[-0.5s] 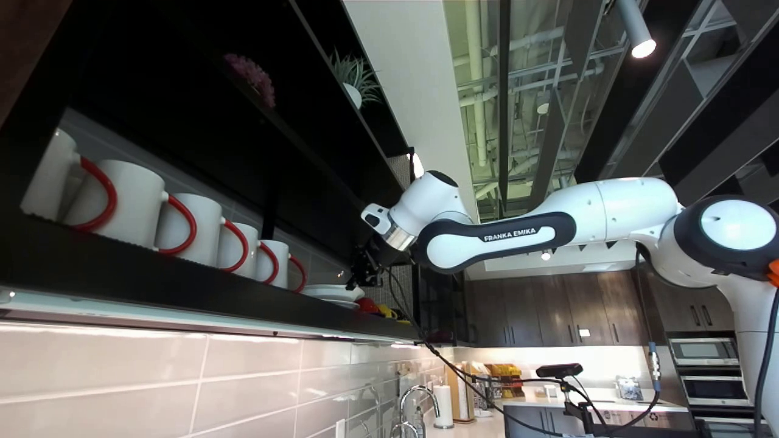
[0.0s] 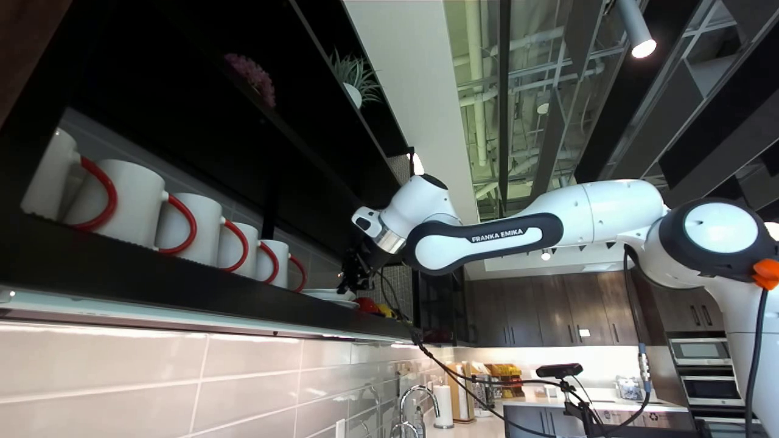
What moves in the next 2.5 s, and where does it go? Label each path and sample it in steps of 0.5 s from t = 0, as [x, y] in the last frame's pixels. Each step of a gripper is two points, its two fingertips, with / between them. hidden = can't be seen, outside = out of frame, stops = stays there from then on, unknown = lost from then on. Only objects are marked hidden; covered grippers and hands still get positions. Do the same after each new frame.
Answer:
gripper: [340, 291]/[340, 292] [334, 283]/[340, 297] [334, 261]/[345, 289] [349, 255]/[356, 281] [376, 270]/[373, 292] [409, 280]/[396, 295]

